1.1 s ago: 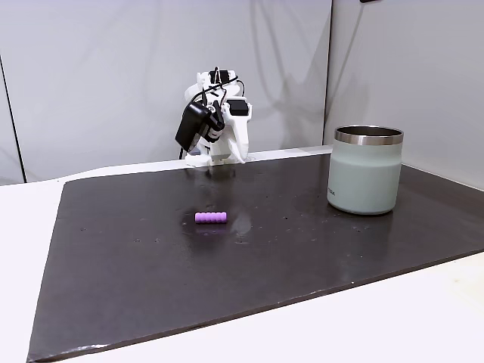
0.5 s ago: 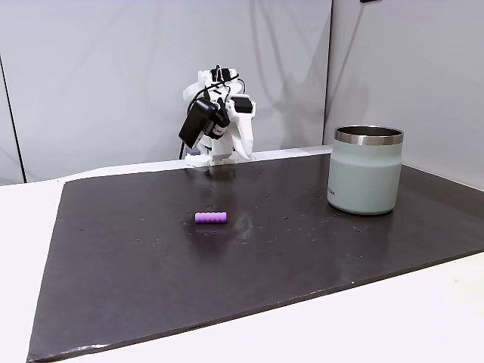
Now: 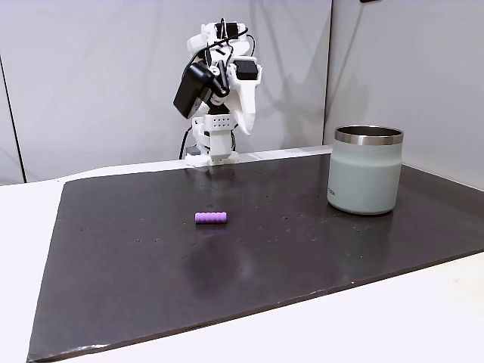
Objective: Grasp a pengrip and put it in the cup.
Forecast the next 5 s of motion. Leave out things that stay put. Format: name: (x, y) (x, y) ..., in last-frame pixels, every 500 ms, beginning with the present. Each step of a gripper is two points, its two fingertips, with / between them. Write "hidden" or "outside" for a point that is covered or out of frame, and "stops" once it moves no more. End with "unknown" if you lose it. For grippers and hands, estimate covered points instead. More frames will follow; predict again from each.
purple pen grip: (211, 218) (211, 218) (211, 218) (211, 218) (211, 218) (217, 213) (234, 197) (271, 160) (334, 117) (368, 111) (374, 110)
white robot gripper: (250, 132)/(248, 135) (227, 156)/(225, 157) (222, 181)/(221, 181) (212, 197)/(209, 195) (208, 213)/(205, 209) (215, 218)/(213, 211) (232, 200)/(230, 195) (270, 161)/(267, 159) (334, 116)/(328, 118) (371, 110)/(363, 114) (385, 105)/(368, 115)

